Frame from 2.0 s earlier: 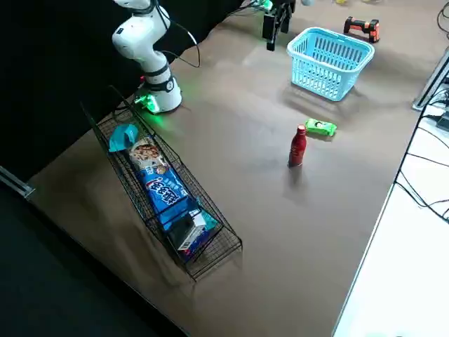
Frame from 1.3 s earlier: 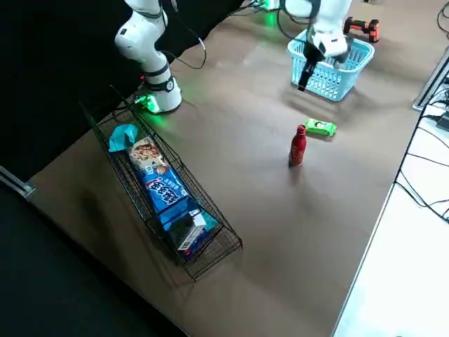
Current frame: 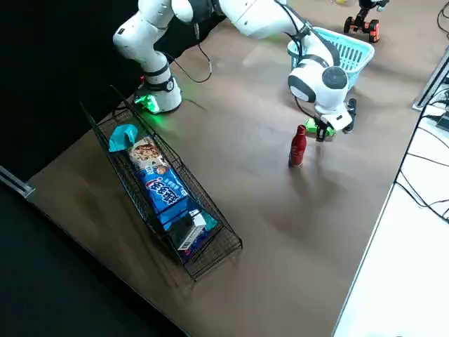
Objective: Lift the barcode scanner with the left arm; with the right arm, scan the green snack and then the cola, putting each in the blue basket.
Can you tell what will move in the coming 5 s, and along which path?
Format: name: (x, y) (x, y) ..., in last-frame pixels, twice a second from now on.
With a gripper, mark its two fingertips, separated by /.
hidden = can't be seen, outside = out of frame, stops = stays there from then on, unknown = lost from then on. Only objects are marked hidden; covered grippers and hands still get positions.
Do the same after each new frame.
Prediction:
green snack pack: (321, 127) (320, 127) (319, 127) (322, 103) (327, 64) (335, 29) (342, 7) (343, 7) (344, 7) (341, 22) (338, 39)
left gripper: (320, 140)/(323, 124) (320, 138)/(323, 124) (319, 135)/(322, 124) (321, 113)/(324, 101) (324, 77)/(329, 63) (330, 45)/(336, 30) (336, 22)/(343, 9) (336, 22)/(343, 9) (337, 22)/(344, 9) (335, 33)/(341, 22) (333, 45)/(339, 36)

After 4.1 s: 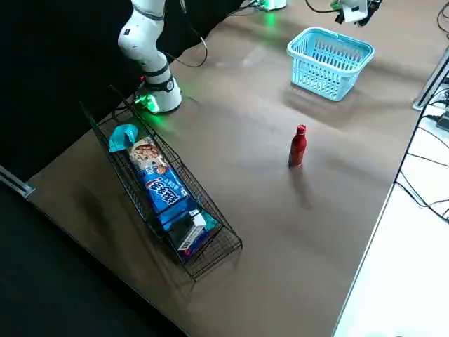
green snack pack: (344, 7) (341, 24) (337, 43) (331, 72) (327, 87) (327, 88) (327, 88) hidden hidden hidden hidden
black and orange barcode scanner: hidden hidden hidden (367, 6) (365, 15) (363, 27) stops
left gripper: (337, 22)/(344, 9) (335, 34)/(341, 23) (333, 46)/(339, 36) (334, 50)/(342, 38) (331, 55)/(339, 41) (323, 71)/(331, 56) (311, 107)/(318, 92) (302, 132)/(309, 117) (297, 141)/(303, 130) (296, 141)/(302, 132) (297, 138)/(302, 131)
right gripper: outside outside outside (362, 9)/(366, 3) (360, 17)/(365, 11) (358, 28)/(363, 20) (358, 29)/(365, 20) (363, 23)/(371, 13) (361, 23)/(369, 14) (357, 29)/(362, 22) (358, 26)/(362, 20)

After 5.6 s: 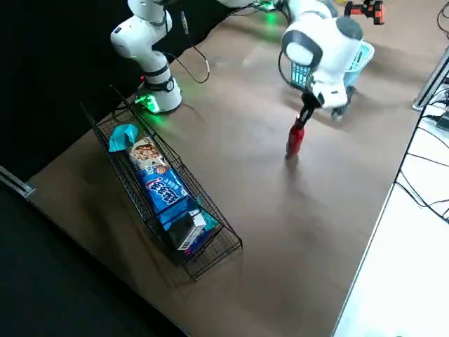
red cola bottle: (295, 138) (305, 84) (315, 29) (318, 21) (321, 12) (322, 9) (321, 10) (321, 12) (320, 15) (319, 22) (319, 38)
black and orange barcode scanner: (366, 11) hidden hidden hidden hidden hidden (330, 2) (337, 2) (344, 3) (354, 4) (368, 7)
left gripper: (297, 128)/(301, 121) (308, 74)/(312, 69) (319, 21)/(323, 16) outside outside outside outside outside outside (324, 13)/(328, 8) (324, 27)/(327, 21)

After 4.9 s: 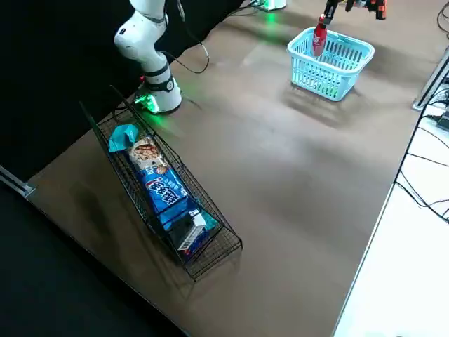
red cola bottle: (319, 36) (318, 46) (317, 55) stops
black and orange barcode scanner: (368, 6) (366, 16) (364, 25) stops
left gripper: (324, 25)/(328, 20) (321, 35)/(325, 29) (318, 44)/(322, 38) (318, 48)/(322, 40) (317, 52)/(323, 43) (321, 50)/(327, 40) (330, 45)/(336, 32) (325, 58)/(331, 43) (320, 71)/(326, 53) (309, 59)/(316, 43) (297, 44)/(306, 29)
right gripper: (365, 6)/(369, 1) (363, 16)/(367, 10) (362, 23)/(366, 18) (367, 15)/(374, 12) (372, 6)/(381, 6) (375, 1)/(386, 2) outside outside outside outside outside

